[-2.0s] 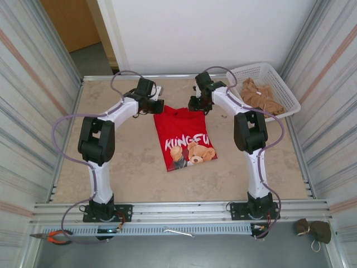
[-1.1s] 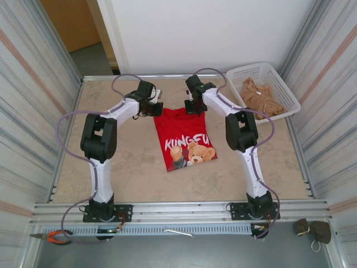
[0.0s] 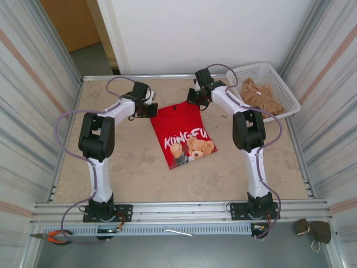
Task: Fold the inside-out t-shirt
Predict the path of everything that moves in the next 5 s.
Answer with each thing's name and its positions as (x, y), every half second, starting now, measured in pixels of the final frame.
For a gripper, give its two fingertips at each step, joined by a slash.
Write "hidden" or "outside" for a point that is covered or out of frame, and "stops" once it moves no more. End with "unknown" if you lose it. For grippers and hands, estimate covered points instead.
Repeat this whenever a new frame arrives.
red t-shirt: (182, 134) (175, 132) (174, 131) (178, 139) (179, 144) (179, 145) (179, 145) (179, 145) (179, 145) (178, 142) (177, 120)
robot's left gripper: (155, 114)/(155, 114) (145, 116)/(154, 114) (152, 122)/(164, 120) (163, 134)/(174, 132) (153, 128)/(164, 125) (150, 124)/(162, 124) (152, 125)/(163, 124) (161, 126)/(166, 126) (164, 126)/(165, 126) (161, 122)/(161, 122) (160, 103)/(161, 103)
robot's right gripper: (190, 101)/(190, 101) (191, 111)/(198, 113) (187, 133)/(191, 134) (194, 152)/(196, 152) (202, 131)/(216, 135) (199, 121)/(213, 125) (189, 123)/(202, 126) (188, 123)/(196, 125) (192, 123)/(192, 123) (194, 120)/(195, 120) (194, 101)/(194, 102)

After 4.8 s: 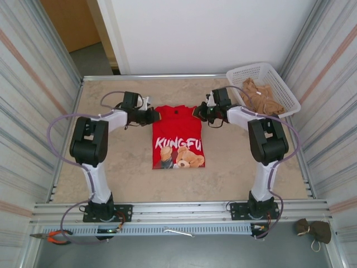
red t-shirt: (178, 137) (176, 94) (176, 134) (177, 127) (179, 125) (179, 125) (179, 125) (167, 123) (146, 120) (125, 117) (125, 117)
robot's left gripper: (160, 118)/(161, 118) (159, 80)/(159, 80) (159, 133)/(159, 133) (160, 120)/(161, 119) (153, 117)/(161, 116) (146, 117)/(156, 114) (153, 134)/(163, 130) (160, 132)/(161, 131) (138, 122)/(138, 122) (90, 121)/(103, 111) (99, 124)/(117, 121)
robot's right gripper: (193, 114)/(194, 115) (197, 80)/(198, 81) (195, 130)/(195, 130) (196, 118)/(197, 118) (200, 112)/(207, 115) (193, 109)/(197, 110) (193, 119)/(196, 120) (196, 118)/(201, 120) (213, 108)/(220, 111) (234, 119)/(249, 128) (252, 126)/(270, 135)

